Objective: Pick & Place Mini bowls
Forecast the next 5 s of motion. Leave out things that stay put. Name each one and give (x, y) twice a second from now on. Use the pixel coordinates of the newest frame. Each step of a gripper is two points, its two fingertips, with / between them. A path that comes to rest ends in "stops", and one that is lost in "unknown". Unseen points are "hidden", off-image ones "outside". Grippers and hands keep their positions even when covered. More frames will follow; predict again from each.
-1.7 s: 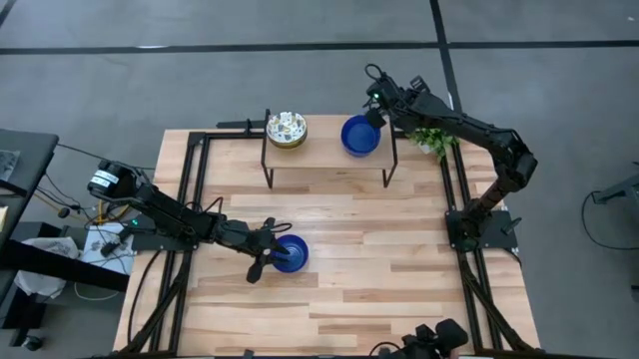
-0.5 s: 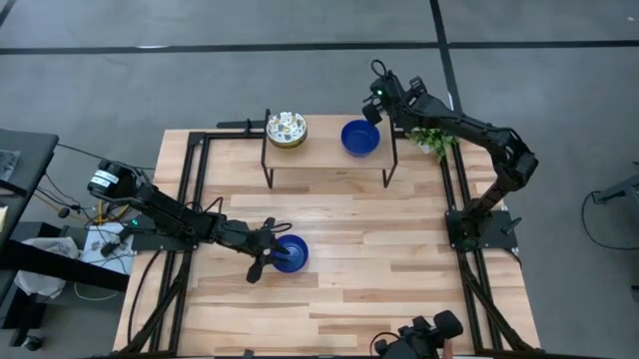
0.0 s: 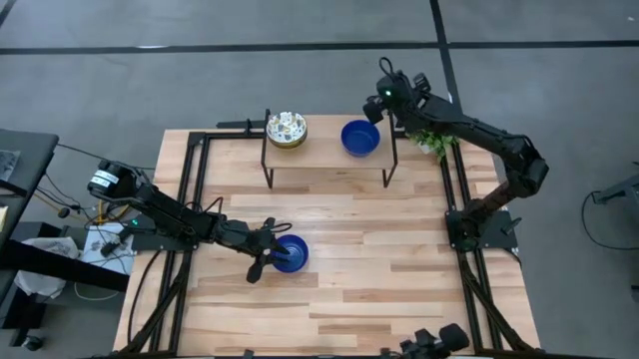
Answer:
robot's left gripper: (290, 256)/(289, 262) (288, 261)/(286, 267) (288, 262)/(286, 268) (284, 274)/(281, 280) (289, 265)/(286, 272) (295, 259)/(292, 270) (291, 262)/(288, 273) (291, 262)/(287, 273) (288, 262)/(285, 271) (287, 264)/(286, 269) (287, 266)/(287, 266)
robot's right gripper: (388, 90)/(389, 90) (370, 118)/(370, 118) (360, 191)/(360, 191) (353, 220)/(353, 220) (351, 238)/(351, 238) (355, 249)/(355, 249) stops

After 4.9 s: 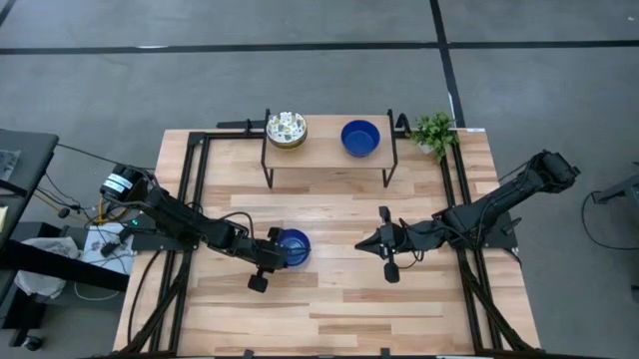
blue mini bowl: (292, 247) (299, 251) (305, 251) (309, 245) (314, 239) (312, 247) stops
robot's left gripper: (287, 266)/(287, 267) (291, 268)/(291, 268) (299, 272)/(299, 272) (303, 265)/(303, 265) (306, 258)/(306, 258) (304, 267)/(304, 267) stops
robot's right gripper: (355, 248)/(355, 248) (355, 245)/(355, 245) (349, 225)/(349, 225) (349, 206)/(349, 205) (332, 203)/(334, 198) (326, 218)/(328, 213) (327, 229)/(328, 223) (326, 230)/(328, 222) (324, 233)/(329, 218) (326, 235)/(332, 223) (325, 243)/(331, 230)

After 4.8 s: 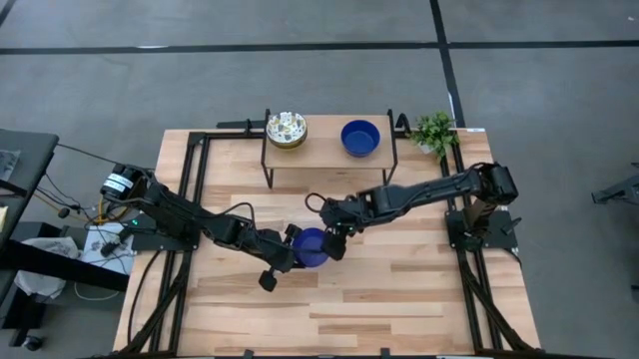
blue mini bowl: (310, 247) (310, 248) (310, 248) (312, 249) (324, 254) (335, 259) (341, 262) (346, 263) (352, 221) (357, 171) (363, 134)
robot's left gripper: (305, 266)/(304, 266) (305, 266)/(305, 267) (306, 266)/(306, 267) (307, 267)/(307, 267) (307, 270)/(304, 276) (308, 264)/(305, 271) (299, 256)/(296, 263) (288, 246)/(285, 254) (293, 203)/(294, 210) (288, 205)/(286, 213) (289, 207)/(287, 215)
robot's right gripper: (325, 240)/(332, 228) (322, 243)/(329, 231) (324, 243)/(328, 234) (327, 240)/(327, 239) (328, 241)/(328, 241) (340, 241)/(340, 241) (345, 241)/(345, 241) (350, 247)/(350, 247) (354, 212)/(354, 212) (368, 157)/(368, 157) (377, 126)/(377, 126)

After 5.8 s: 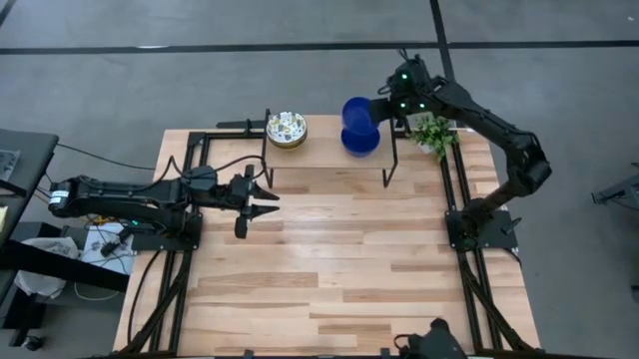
blue mini bowl: (360, 117) (360, 123) (361, 130) (360, 133) stops
robot's left gripper: (280, 200)/(280, 208) (280, 201)/(279, 209) (280, 201)/(279, 209) (280, 201)/(279, 209) (280, 201)/(279, 209) (280, 201)/(279, 209) (280, 201)/(279, 209) (265, 202)/(264, 210) (246, 194)/(246, 202) (246, 199)/(246, 206) (253, 204)/(253, 210)
robot's right gripper: (375, 112)/(375, 112) (374, 116)/(374, 116) (377, 124)/(377, 124) (375, 126)/(375, 126) (375, 126)/(375, 126) (374, 126)/(377, 125) (372, 122)/(376, 121) (376, 117)/(380, 115) (400, 143)/(402, 139) (403, 190)/(403, 186) (404, 210)/(403, 205)

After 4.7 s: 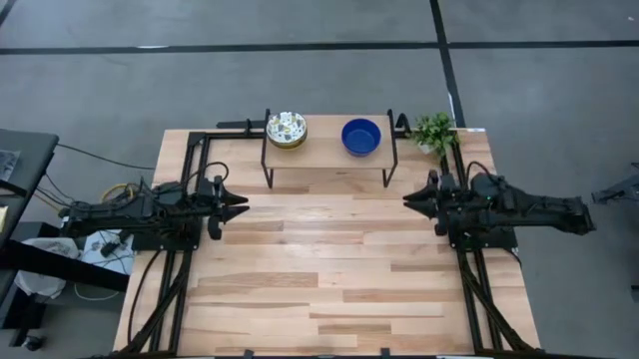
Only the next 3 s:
robot's right gripper: (402, 202)/(402, 198) (404, 218)/(403, 213) (401, 226)/(400, 221) stops

